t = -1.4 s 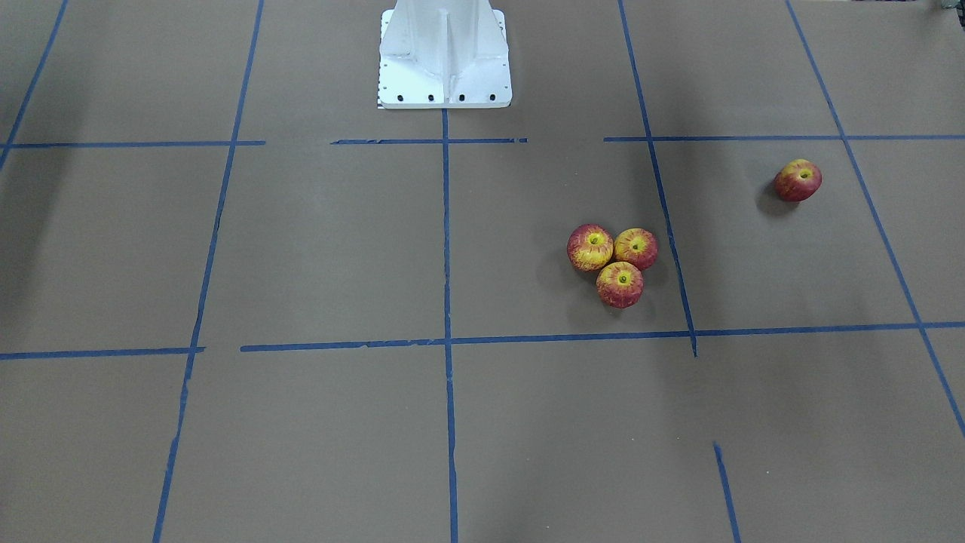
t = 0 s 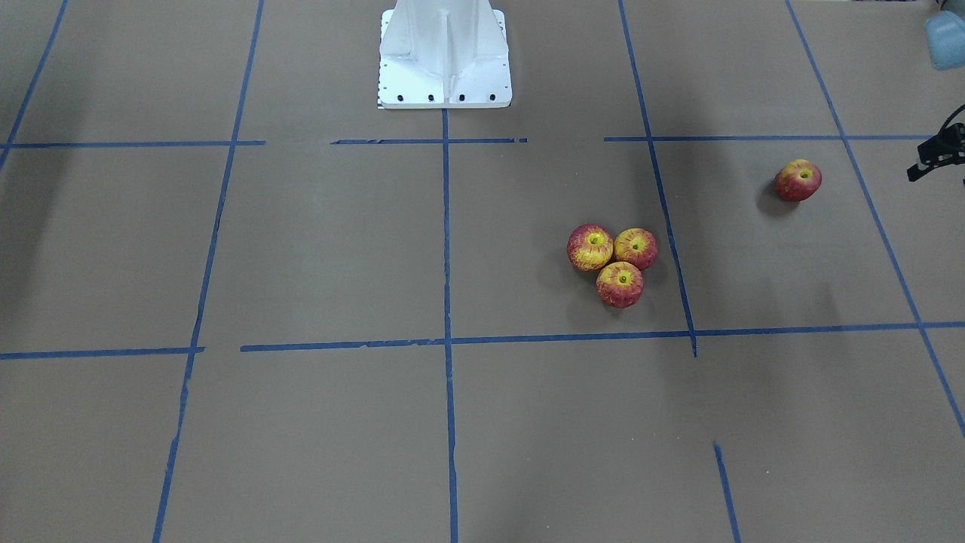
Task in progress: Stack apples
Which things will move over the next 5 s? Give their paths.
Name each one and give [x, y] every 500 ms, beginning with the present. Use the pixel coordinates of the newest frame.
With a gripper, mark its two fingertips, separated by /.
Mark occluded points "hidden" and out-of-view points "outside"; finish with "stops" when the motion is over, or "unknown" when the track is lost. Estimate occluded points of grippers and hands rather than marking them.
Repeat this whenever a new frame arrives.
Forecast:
red-yellow apple: [798, 181] [798, 181] [798, 181] [798, 181] [798, 181] [766, 192] [732, 204] [697, 216] [663, 234] [643, 242] [635, 243]
robot's left gripper: [963, 184]/[912, 175] [848, 196]/[801, 192] [822, 189]/[777, 189] [829, 184]/[783, 186] [820, 182]/[775, 183] [809, 181]/[772, 182] [774, 179]/[739, 178] [708, 212]/[673, 213] [673, 234]/[637, 237] [652, 242]/[616, 246] [644, 243]/[608, 248]

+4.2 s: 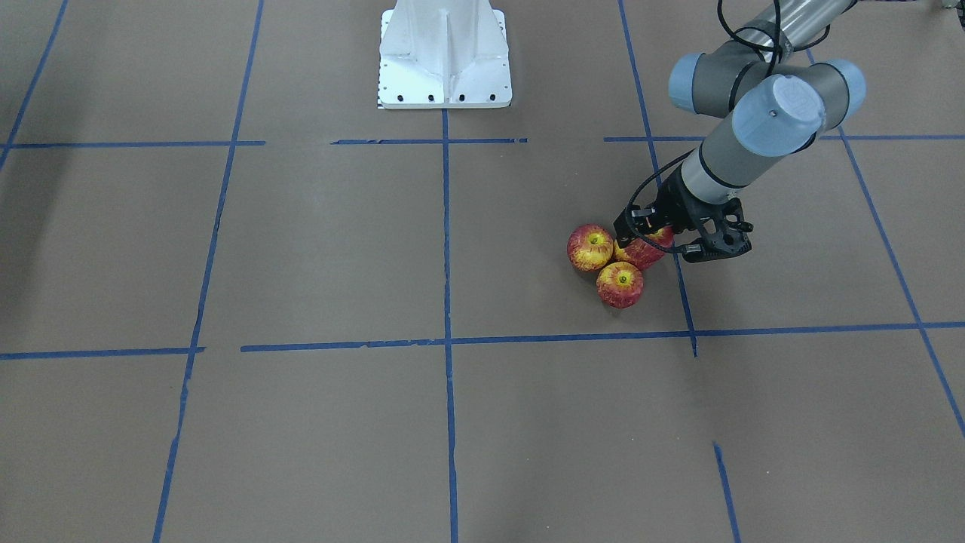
robot's left gripper: [659, 238]/[624, 242] [648, 243]/[612, 248] [642, 242]/[606, 247] [644, 236]/[598, 242] [679, 217]/[628, 224] [803, 190]/[747, 191] [960, 167]/[896, 163] outside outside outside outside

